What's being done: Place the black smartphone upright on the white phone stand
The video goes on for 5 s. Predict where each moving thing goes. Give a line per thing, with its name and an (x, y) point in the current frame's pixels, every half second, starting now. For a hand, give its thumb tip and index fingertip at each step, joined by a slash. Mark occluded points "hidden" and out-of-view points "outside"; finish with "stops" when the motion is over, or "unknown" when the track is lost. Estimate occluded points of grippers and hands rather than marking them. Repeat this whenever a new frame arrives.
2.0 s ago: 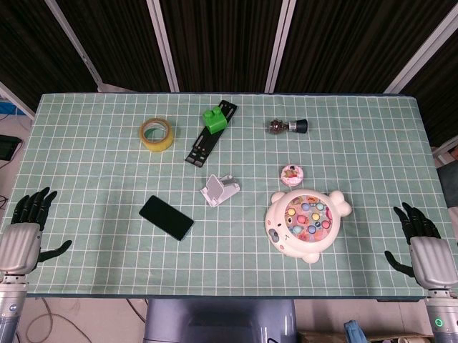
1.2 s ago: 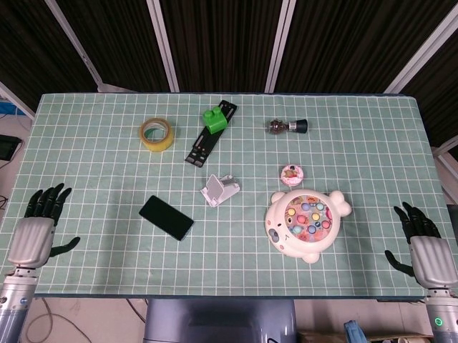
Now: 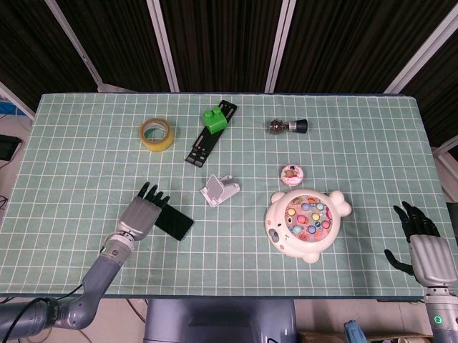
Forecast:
black smartphone: (166, 218) (166, 218) (166, 218) (165, 219) (168, 211) (191, 201) (209, 186) (208, 182) (209, 182) stops
left robot hand: (148, 226)/(170, 197) (156, 226)/(176, 203) (160, 227)/(177, 206) (160, 227)/(176, 206) (162, 225)/(177, 194) (194, 216)/(197, 184) (213, 202)/(208, 173) (214, 198)/(206, 170) (216, 197)/(208, 170) stops

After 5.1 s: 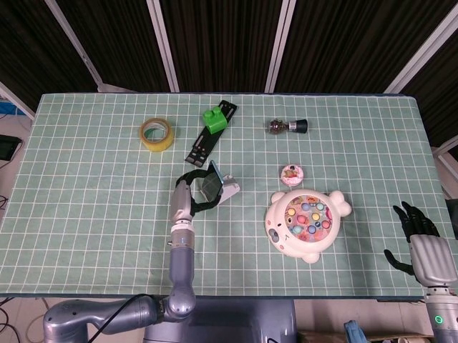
left robot hand: (220, 197)/(210, 171) (219, 197)/(210, 172) (219, 197)/(210, 173) (220, 198)/(212, 174) (220, 198)/(212, 174) (220, 198)/(211, 173) (220, 199)/(207, 169) (223, 203)/(203, 166) (214, 208)/(194, 166) (167, 206)/(146, 159) (99, 221)/(82, 172)

